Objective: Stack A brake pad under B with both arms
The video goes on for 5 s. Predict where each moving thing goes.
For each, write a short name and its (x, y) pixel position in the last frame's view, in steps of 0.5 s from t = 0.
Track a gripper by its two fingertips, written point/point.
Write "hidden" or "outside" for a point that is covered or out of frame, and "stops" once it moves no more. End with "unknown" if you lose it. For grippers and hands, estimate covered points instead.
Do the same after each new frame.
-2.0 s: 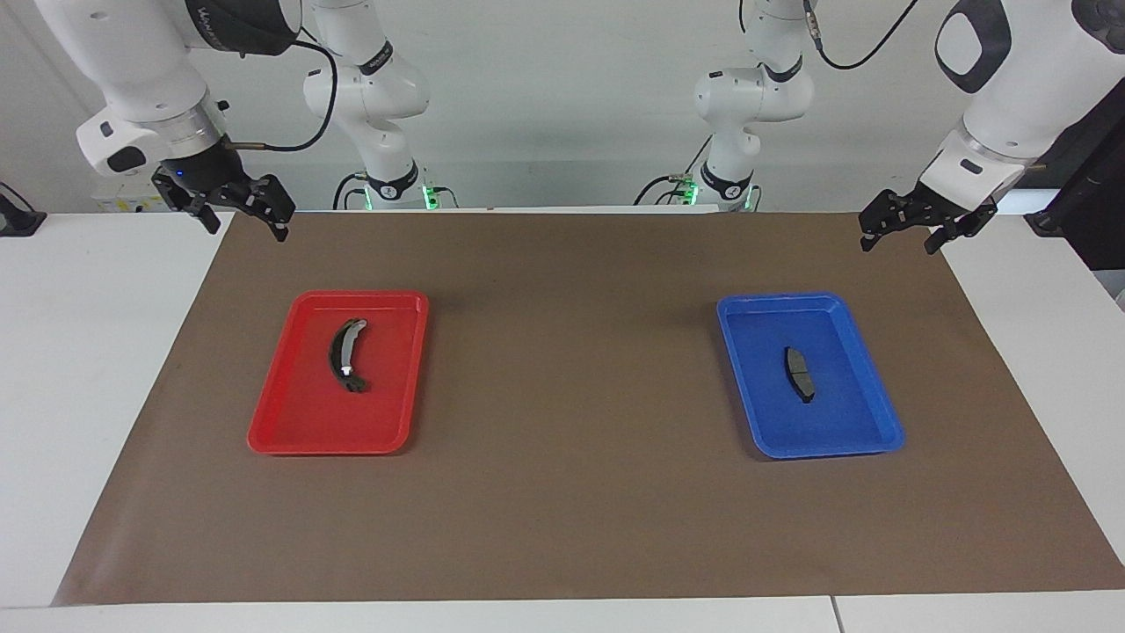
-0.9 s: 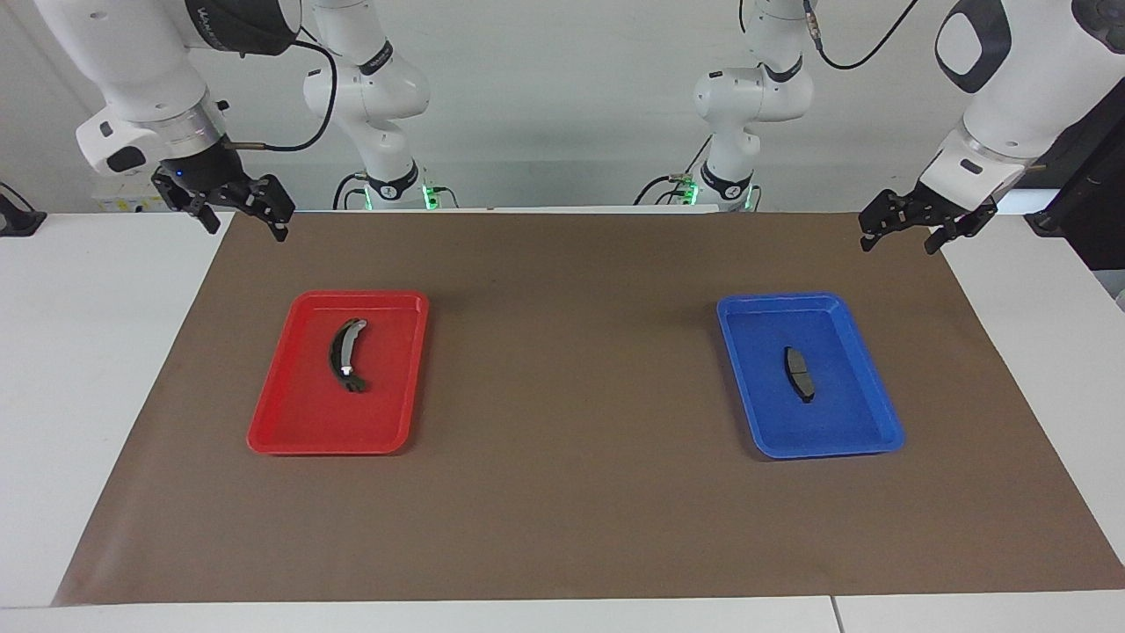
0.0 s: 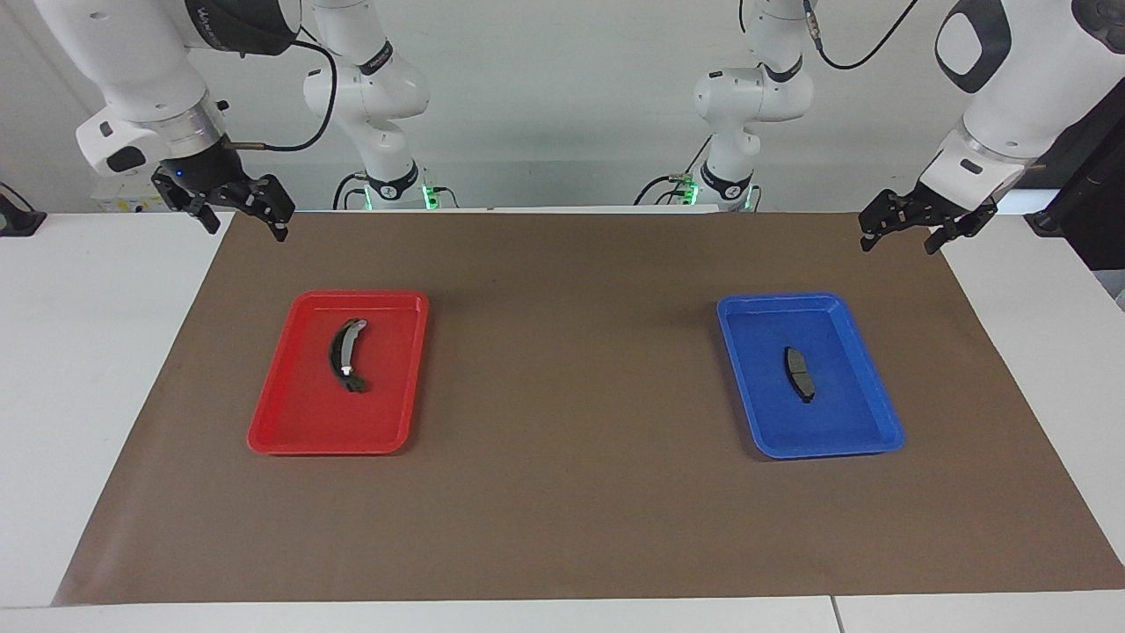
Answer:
robot's left gripper: (872, 244)/(932, 245) (872, 244)/(932, 245) (872, 244)/(932, 245) (872, 244)/(932, 245) (872, 244)/(932, 245) (872, 244)/(932, 245) (872, 244)/(932, 245) (868, 243)/(927, 246) (828, 292)/(883, 296) (783, 355)/(830, 355) (779, 378)/(818, 377)
robot's right gripper: (216, 228)/(279, 236) (215, 228)/(278, 236) (214, 228)/(277, 236) (216, 228)/(279, 236) (219, 245)/(282, 252) (277, 310)/(334, 312) (304, 349)/(354, 351) (308, 357)/(355, 356) (317, 362)/(364, 359) (334, 364)/(355, 362) (329, 362)/(351, 361)

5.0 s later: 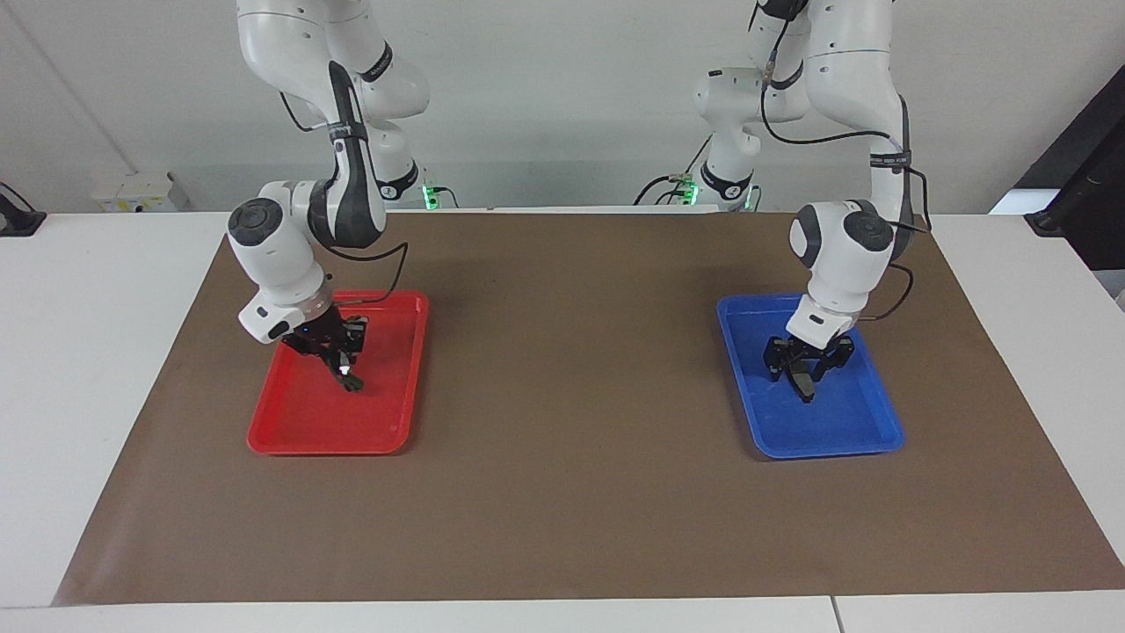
curved brake shoe: (345, 355) (353, 343) (400, 324) (437, 325) (462, 331) (519, 346) (575, 368) (596, 369) (601, 375) stops
small dark brake pad: (800, 373) (800, 364) (715, 359) (616, 378) (599, 380) stops
robot's left gripper: (778, 377)/(819, 376) (791, 369)/(810, 369) (706, 363)/(725, 360) (590, 384)/(610, 382) (610, 374)/(657, 369) (744, 327)/(796, 322) (844, 266)/(901, 263) (882, 248)/(941, 247) stops
robot's right gripper: (330, 363)/(352, 362) (338, 347)/(362, 346) (382, 324)/(407, 325) (418, 325)/(442, 325) (444, 332)/(467, 332) (502, 352)/(525, 349) (555, 380)/(576, 373) (575, 383)/(595, 375) (579, 391)/(598, 383) (582, 396)/(605, 387) (571, 397)/(615, 380)

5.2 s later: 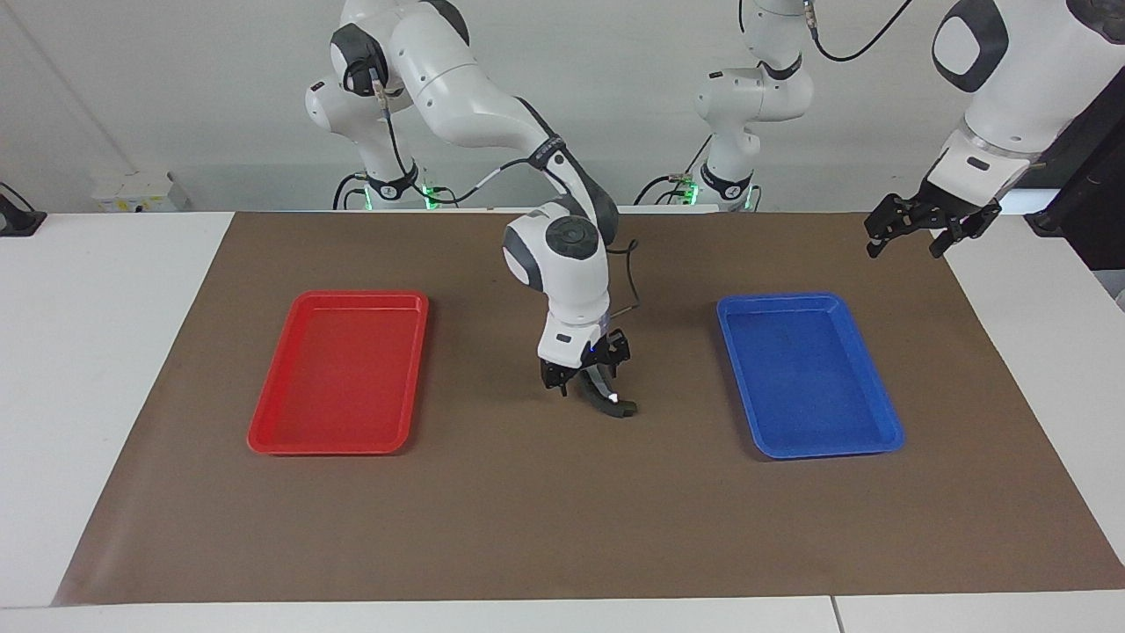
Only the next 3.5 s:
robot's right gripper: (563, 393)/(609, 377) (454, 372)/(511, 365) (316, 327)/(378, 333) (249, 252)/(311, 263) (223, 221)/(285, 229) stops

